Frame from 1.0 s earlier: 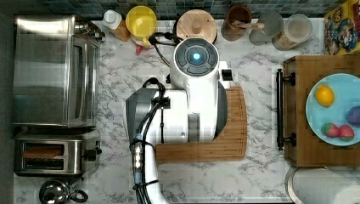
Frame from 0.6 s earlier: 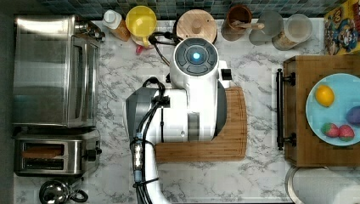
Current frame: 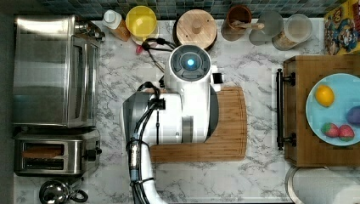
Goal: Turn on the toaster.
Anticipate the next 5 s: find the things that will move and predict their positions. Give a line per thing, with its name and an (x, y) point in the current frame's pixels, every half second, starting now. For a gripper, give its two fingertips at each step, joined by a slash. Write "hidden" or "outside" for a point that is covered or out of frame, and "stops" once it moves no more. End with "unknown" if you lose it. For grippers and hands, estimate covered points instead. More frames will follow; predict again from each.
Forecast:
gripper: (179, 98)/(175, 95) (152, 109)/(146, 107) (123, 121)/(117, 120) (104, 145)/(98, 144) (87, 166)/(82, 166) (81, 167)/(76, 167) (87, 156)/(82, 156) (88, 152)/(83, 152) (92, 153)/(87, 153) (95, 151)/(90, 151) (96, 152)/(91, 152)

